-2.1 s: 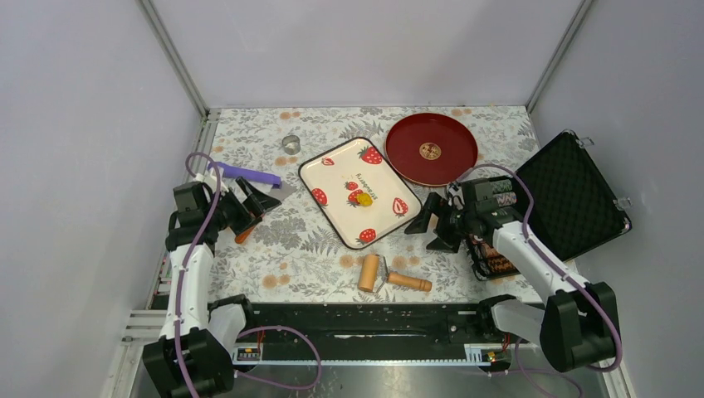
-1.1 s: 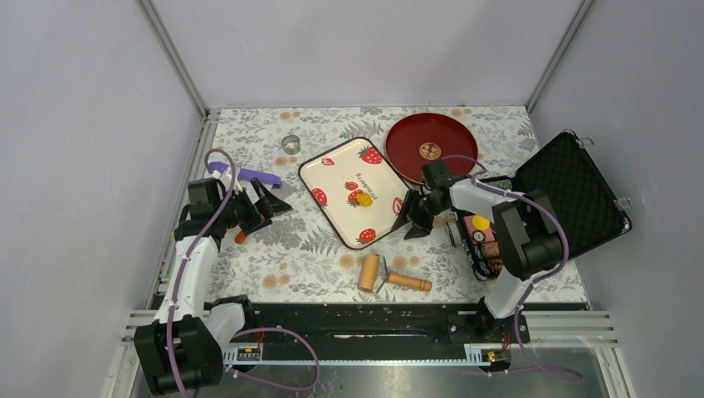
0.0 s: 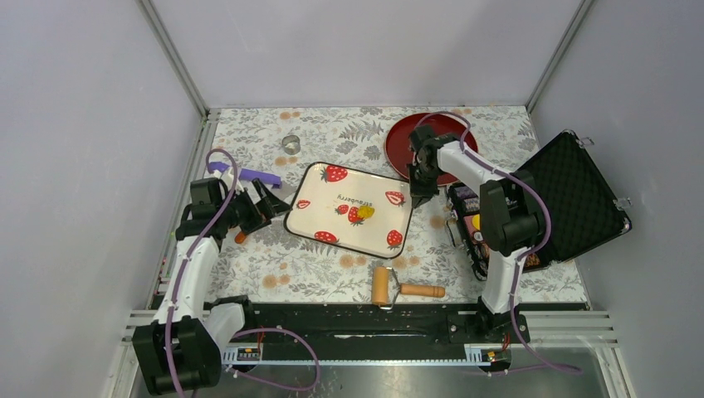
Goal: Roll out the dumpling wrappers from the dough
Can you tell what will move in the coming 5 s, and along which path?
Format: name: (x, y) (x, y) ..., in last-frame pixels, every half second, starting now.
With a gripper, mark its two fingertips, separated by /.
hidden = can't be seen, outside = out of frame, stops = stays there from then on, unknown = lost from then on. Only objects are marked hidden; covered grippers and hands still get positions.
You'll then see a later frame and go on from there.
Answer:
wooden dough roller: (404, 288) (404, 288) (404, 288) (404, 288) (404, 288) (404, 288) (404, 289) (400, 283) (395, 276) (379, 266) (358, 262)
robot's left gripper: (271, 220)/(291, 207) (265, 228)/(285, 212) (292, 214)/(305, 205) (290, 230)/(302, 223) (276, 231)/(300, 218) (344, 260)/(369, 262) (393, 292)/(409, 300) (391, 299)/(401, 305) (388, 298)/(389, 298) (367, 280)/(368, 280) (351, 276)/(351, 276)
robot's right gripper: (413, 206)/(415, 206) (404, 223)/(424, 229) (395, 221)/(412, 231) (394, 212)/(412, 219) (404, 217)/(428, 223) (415, 254)/(438, 265) (421, 252)/(441, 265) (422, 252)/(442, 265) (423, 251)/(444, 264) (419, 238)/(439, 250) (380, 249)/(395, 258)

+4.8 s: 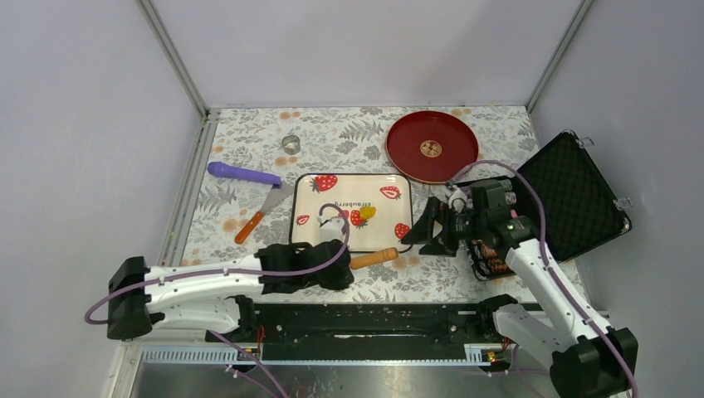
strawberry-print tray: (352, 212) (352, 212) (352, 212) (352, 212) (352, 212) (352, 212) (353, 212) (353, 211) (366, 231) (375, 242) (378, 243)
yellow dough: (367, 212) (367, 212) (367, 212) (367, 212) (367, 212) (367, 212) (368, 211) (368, 208) hidden (391, 237) (392, 237)
wooden dough roller: (360, 262) (355, 262) (355, 262) (360, 264) (368, 263) (390, 248) (394, 245) (394, 243) (402, 239) (410, 227) (409, 220)
robot's left gripper: (352, 277)/(352, 278) (350, 275)/(351, 276) (348, 277)/(349, 277) (348, 279)/(348, 279) (345, 265)/(371, 262) (290, 235)/(314, 221) (289, 239)/(302, 232) (300, 241)/(301, 240) (311, 271)/(312, 271) (319, 284)/(320, 283) (323, 282)/(324, 281)
robot's right gripper: (402, 240)/(418, 250) (361, 255)/(374, 263) (355, 258)/(367, 264) (356, 261)/(362, 264) (367, 266)/(374, 267) (395, 242)/(402, 245) (396, 244)/(403, 247) (396, 243)/(403, 246) (402, 240)/(409, 242) (412, 225)/(422, 225) (404, 223)/(414, 221)

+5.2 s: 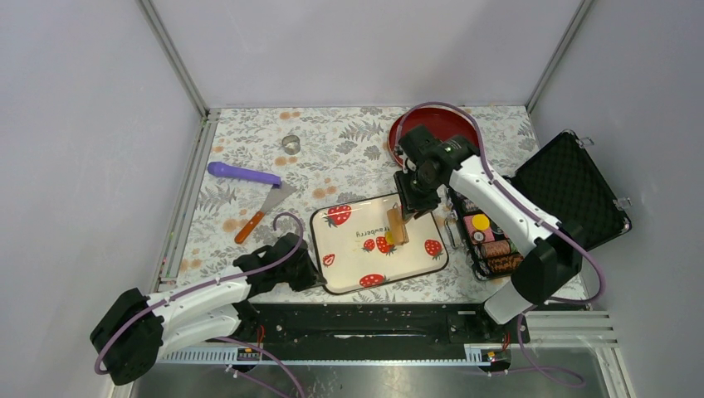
robot's right gripper: (404, 218)/(413, 216) (401, 216)/(411, 214) (401, 220)/(410, 217) (401, 223)/(411, 220) (399, 225)/(408, 222) (399, 226)/(409, 223) (397, 227)/(406, 224) (394, 229)/(403, 226) stops

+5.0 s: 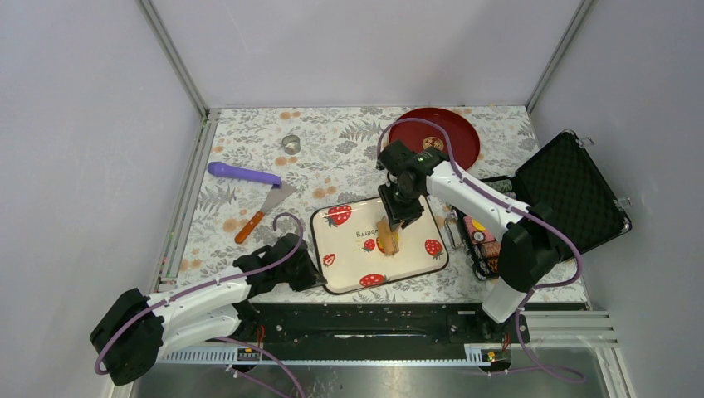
robot's right gripper: (393, 231)/(403, 228) (392, 232)/(401, 229) (391, 232)/(400, 229) (391, 231)/(399, 229) (391, 229)/(400, 227) (392, 226)/(401, 223) (395, 215)/(404, 212) (396, 219)/(405, 216) (397, 223)/(406, 220) stops

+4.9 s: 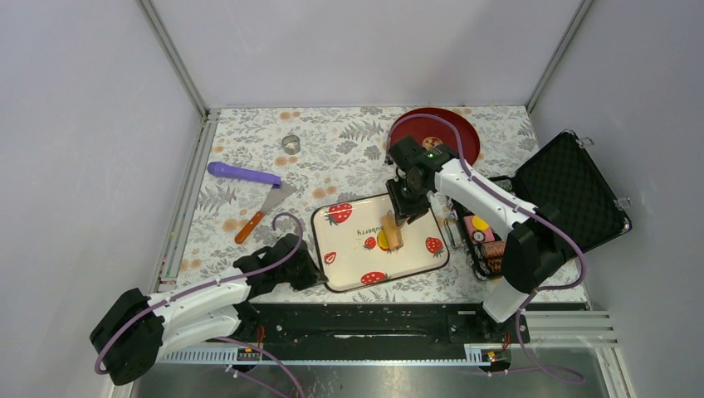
wooden dough roller: (403, 222) (404, 222) (405, 222) (406, 222) (409, 222) (411, 222) (416, 222) (436, 223) (430, 218) (409, 212) (394, 220)
robot's right gripper: (400, 224)/(409, 221) (401, 223)/(411, 221) (403, 223)/(413, 221) (406, 223)/(415, 222) (408, 223)/(418, 222) (411, 223)/(420, 222) (414, 222)/(423, 222) (430, 222)/(440, 222) (429, 224)/(439, 223) (400, 215)/(410, 212) (389, 218)/(398, 216)

